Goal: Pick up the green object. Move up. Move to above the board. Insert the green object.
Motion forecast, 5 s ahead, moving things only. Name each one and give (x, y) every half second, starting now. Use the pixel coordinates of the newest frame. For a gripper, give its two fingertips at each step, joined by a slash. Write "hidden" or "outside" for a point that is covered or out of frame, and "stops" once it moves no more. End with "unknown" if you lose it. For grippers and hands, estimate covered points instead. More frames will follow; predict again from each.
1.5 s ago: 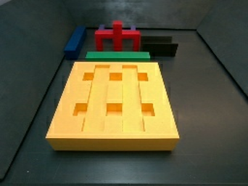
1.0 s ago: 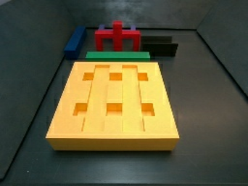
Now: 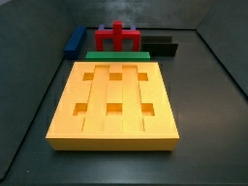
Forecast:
white robot gripper: outside outside (125, 36)/(122, 23) (121, 48)/(119, 33) (116, 59)/(115, 44) (111, 65)/(111, 50) (110, 65)/(110, 50) (110, 65)/(110, 50) (104, 62)/(105, 48) (103, 66)/(105, 51) (104, 64)/(105, 56)

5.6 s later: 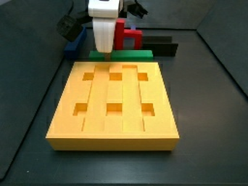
green bar: (121, 57) (120, 57) (119, 54) (119, 43) hidden hidden hidden hidden hidden hidden hidden
white robot gripper: (108, 62)/(108, 56) (107, 61)/(107, 55) (106, 57)/(106, 51) (105, 45)/(105, 40) outside outside outside outside outside outside outside

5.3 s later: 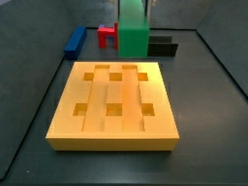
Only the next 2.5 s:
green bar: (133, 20) (120, 43) (107, 67) (95, 90) (94, 93) (94, 95)
white robot gripper: (117, 21)/(148, 22) (105, 45)/(133, 46) (93, 69)/(119, 69) (82, 93)/(105, 92) (82, 96)/(104, 96) (81, 99)/(104, 99)

